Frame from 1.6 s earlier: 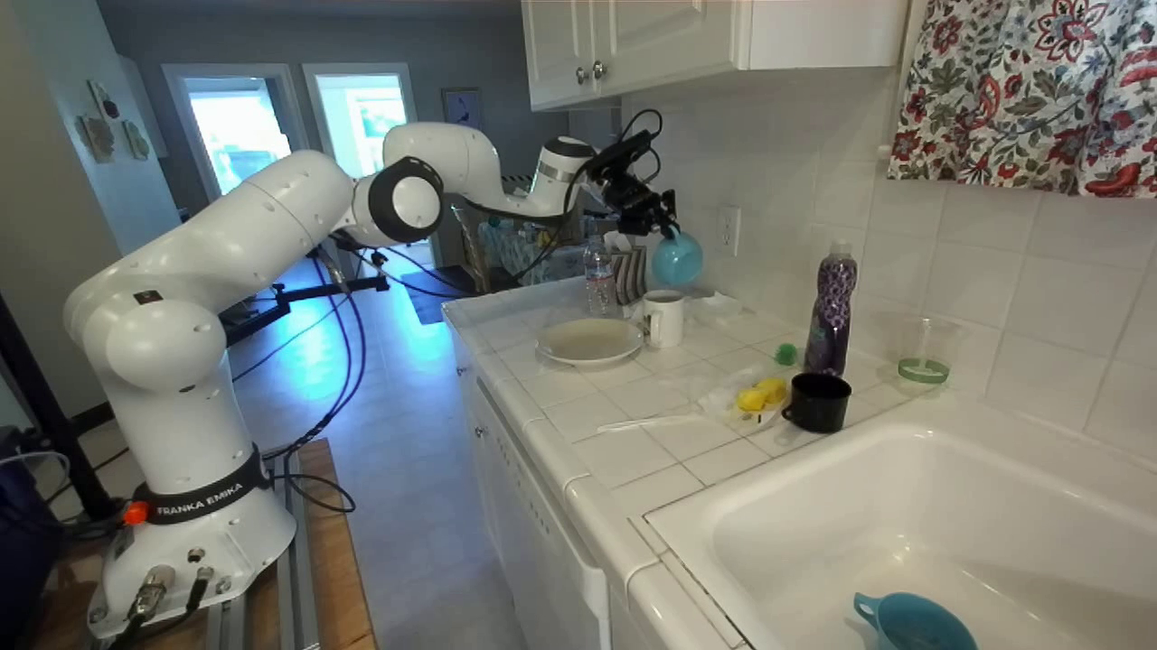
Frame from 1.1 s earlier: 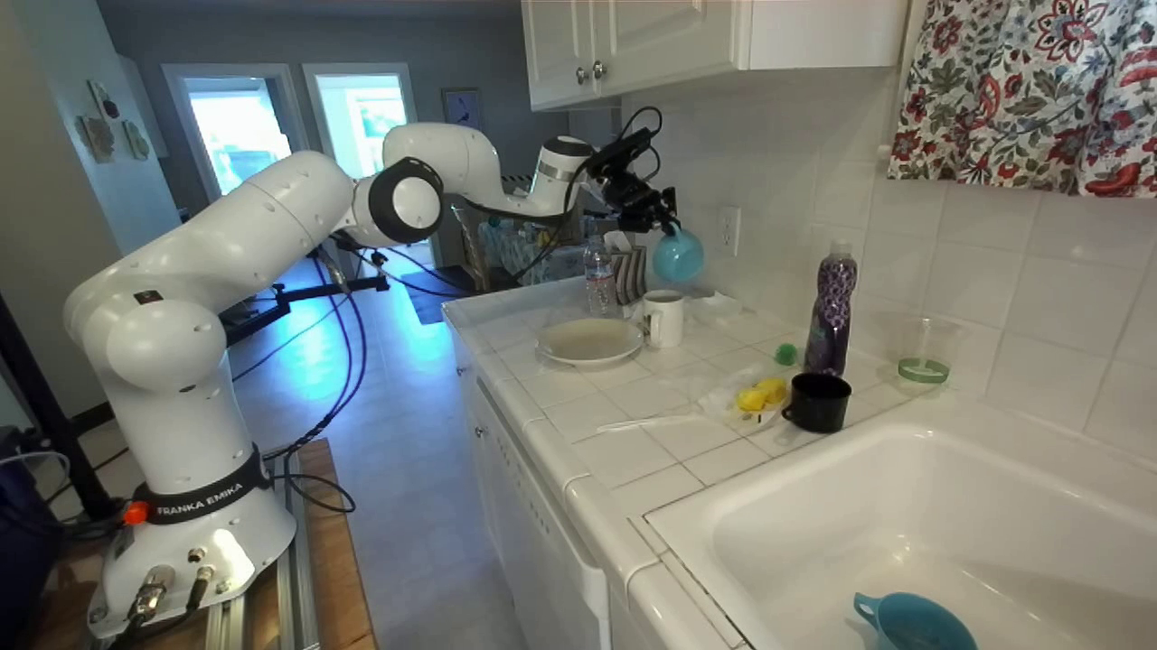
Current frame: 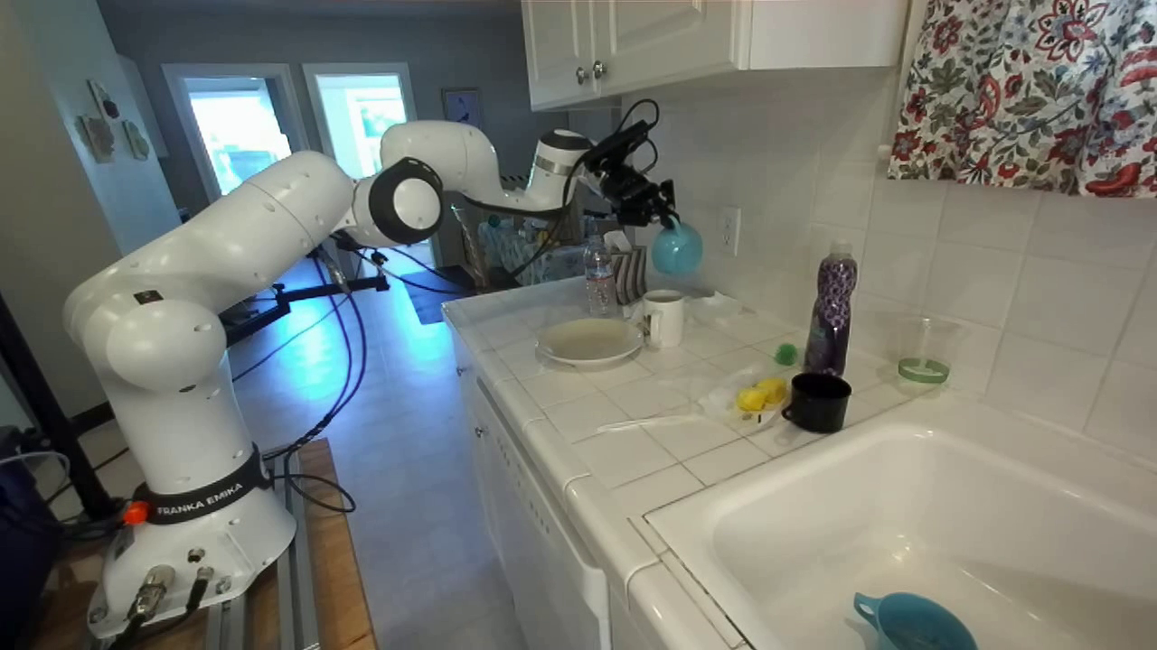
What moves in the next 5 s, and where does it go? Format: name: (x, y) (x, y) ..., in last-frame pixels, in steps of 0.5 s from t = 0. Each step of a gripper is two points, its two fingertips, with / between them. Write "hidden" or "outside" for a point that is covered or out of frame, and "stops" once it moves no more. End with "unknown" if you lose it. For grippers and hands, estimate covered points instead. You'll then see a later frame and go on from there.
blue plastic cup: (676, 247) (686, 250) (696, 253) (705, 260) (715, 269) (721, 276) (721, 282) (726, 290) (740, 297) (754, 302) (754, 310)
gripper: (677, 218)/(672, 221) (678, 225)/(672, 229) (690, 237)/(685, 241) (700, 251)/(695, 255) (708, 266)/(703, 269) (712, 277)/(707, 279) (709, 285)/(703, 287) (714, 296)/(708, 297) (723, 307)/(718, 307) (737, 314)/(732, 313) (734, 323)/(729, 322)

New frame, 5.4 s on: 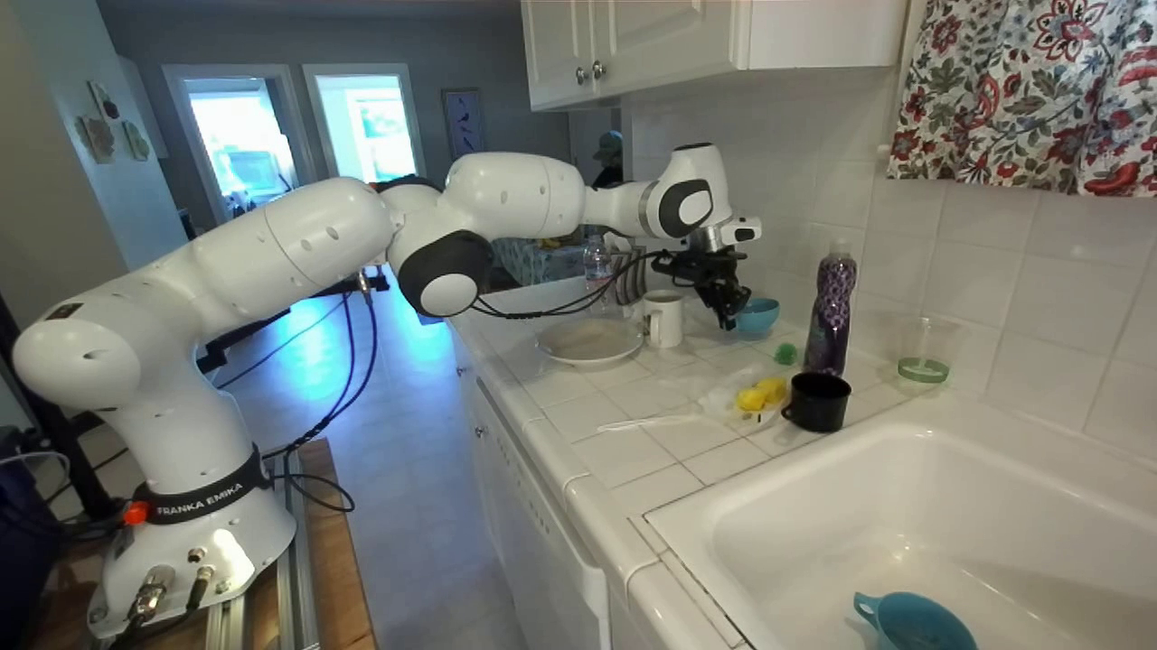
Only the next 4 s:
gripper: (732, 329)/(728, 328) (731, 338)/(727, 336) (742, 341)/(723, 330) (729, 327)/(700, 313) (713, 329)/(685, 318) (695, 333)/(672, 322) (675, 330)/(661, 322) (664, 306)/(651, 301) (636, 282)/(615, 272)

